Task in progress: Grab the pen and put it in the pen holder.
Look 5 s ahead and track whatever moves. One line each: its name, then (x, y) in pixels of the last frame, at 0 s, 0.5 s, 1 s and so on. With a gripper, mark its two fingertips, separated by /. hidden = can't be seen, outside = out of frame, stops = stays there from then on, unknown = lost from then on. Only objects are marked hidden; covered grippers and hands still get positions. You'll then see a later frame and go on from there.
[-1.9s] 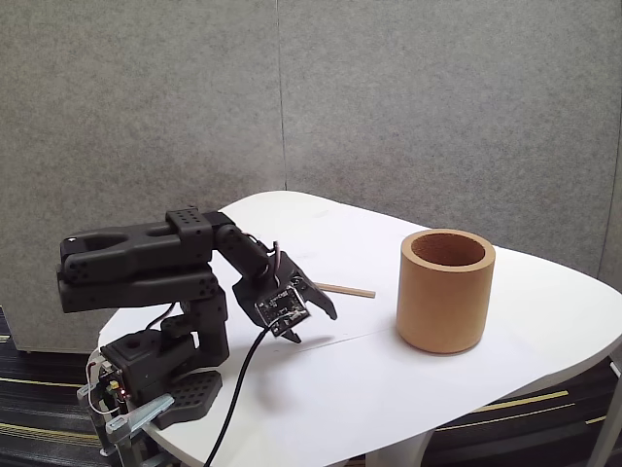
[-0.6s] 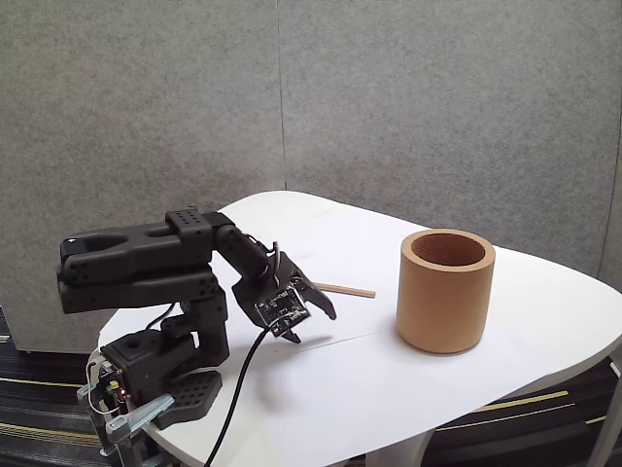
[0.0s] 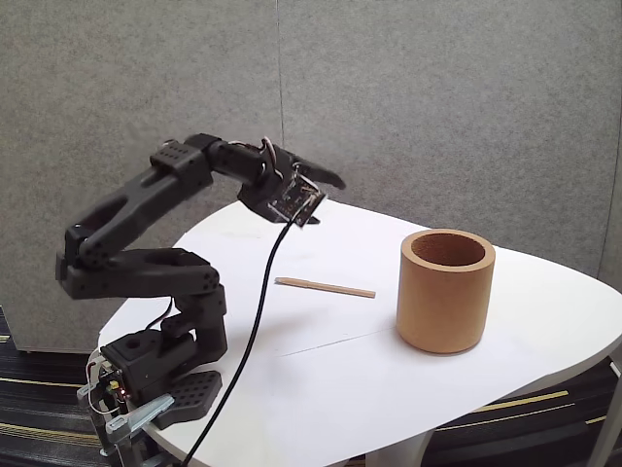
light brown pen: (325, 287) (325, 287) (325, 287) (325, 287) (325, 287) (323, 289) (321, 293) (319, 297) (342, 238) (369, 171) (400, 98)
gripper: (325, 220)/(330, 193) (324, 230)/(330, 209) (308, 262)/(309, 245) (312, 286)/(313, 271) (308, 302)/(309, 288) (308, 303)/(309, 291) (306, 299)/(306, 299) (306, 298)/(306, 298) (330, 253)/(330, 253) (356, 167)/(356, 167) (378, 85)/(378, 85)

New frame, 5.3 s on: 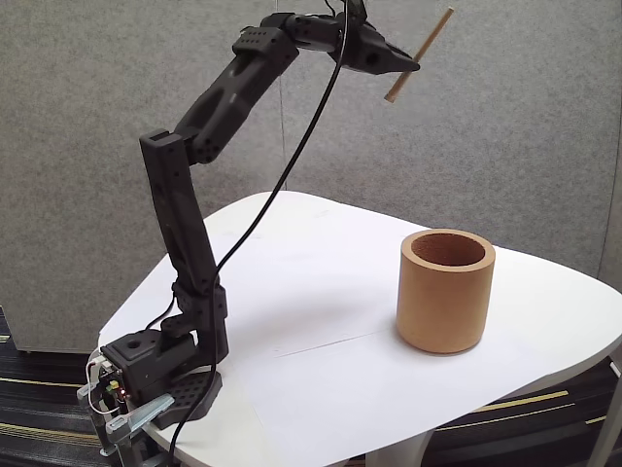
light brown pen: (419, 54) (446, 79) (443, 114) (449, 124) (456, 133) (455, 176) (466, 202) (465, 209) (460, 212) (459, 229) (459, 256)
gripper: (412, 75)/(412, 75) (459, 84)/(459, 84) (437, 135)/(437, 135) (439, 170)/(439, 170) (453, 137)/(453, 137) (457, 191)/(457, 191) (471, 212)/(471, 212) (465, 212)/(465, 212) (463, 211)/(463, 211) (462, 222)/(462, 222) (463, 222)/(459, 220)

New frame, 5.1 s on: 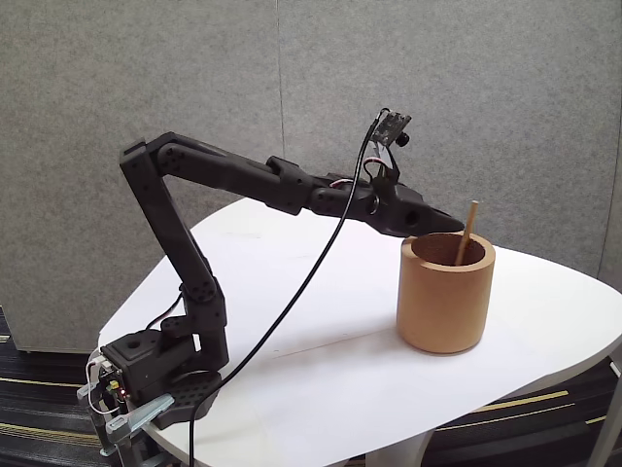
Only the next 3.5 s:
gripper: (463, 222)/(457, 218) (463, 222)/(457, 218) (470, 107)/(463, 104) (391, 120)/(385, 114) (313, 257)/(313, 248) (270, 335)/(274, 327) (266, 346)/(271, 337) (266, 345)/(271, 337)

